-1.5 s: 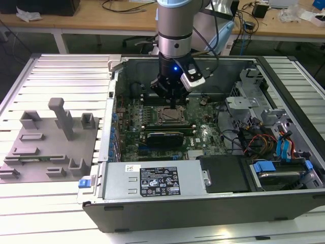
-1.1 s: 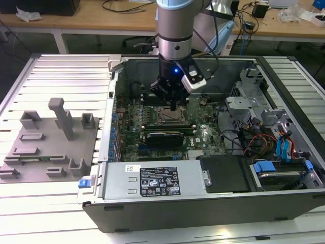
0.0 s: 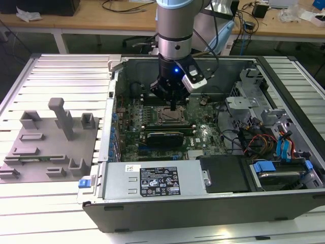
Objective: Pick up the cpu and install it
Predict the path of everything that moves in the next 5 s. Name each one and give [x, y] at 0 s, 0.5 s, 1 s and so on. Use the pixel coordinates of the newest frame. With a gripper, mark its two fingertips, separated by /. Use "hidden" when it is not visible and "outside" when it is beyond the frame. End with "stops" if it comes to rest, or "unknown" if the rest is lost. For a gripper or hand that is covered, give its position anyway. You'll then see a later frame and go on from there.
gripper: [173, 110]/[173, 110] [173, 108]/[173, 108] [173, 107]/[173, 107] [173, 106]/[173, 106] [173, 106]/[173, 106] [173, 107]/[173, 107] [174, 108]/[173, 108] [174, 114]/[174, 114] [175, 116]/[174, 116] [171, 118]/[170, 118] [168, 121]/[168, 121]

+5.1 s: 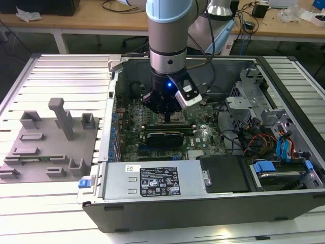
gripper: [167, 121]/[167, 121] [166, 124]/[166, 124] [164, 125]/[164, 125] [162, 126]/[162, 126] [159, 126]/[159, 126] [159, 126]/[158, 126] [159, 123]/[159, 123] [159, 115]/[159, 115] [160, 112]/[160, 112] [168, 113]/[168, 113] [168, 115]/[168, 115]

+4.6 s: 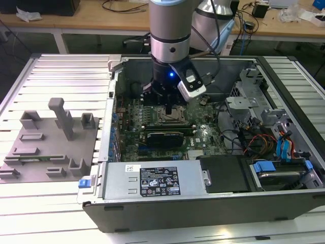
gripper: [169, 114]/[168, 114] [168, 116]/[168, 116] [167, 118]/[167, 118] [166, 120]/[166, 120] [166, 121]/[166, 121] [165, 122]/[165, 122] [165, 124]/[164, 124] [164, 125]/[164, 125] [162, 126]/[162, 126] stops

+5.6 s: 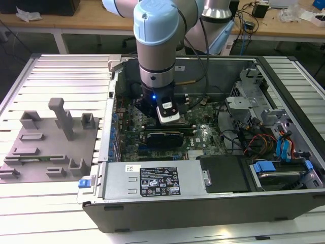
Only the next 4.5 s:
gripper: [160, 125]/[160, 125] [157, 125]/[157, 125] [157, 125]/[157, 125] [157, 125]/[157, 125] [157, 125]/[157, 125] [157, 125]/[157, 125] [157, 124]/[157, 124] [157, 119]/[157, 119] [158, 117]/[158, 117] [166, 117]/[166, 117]

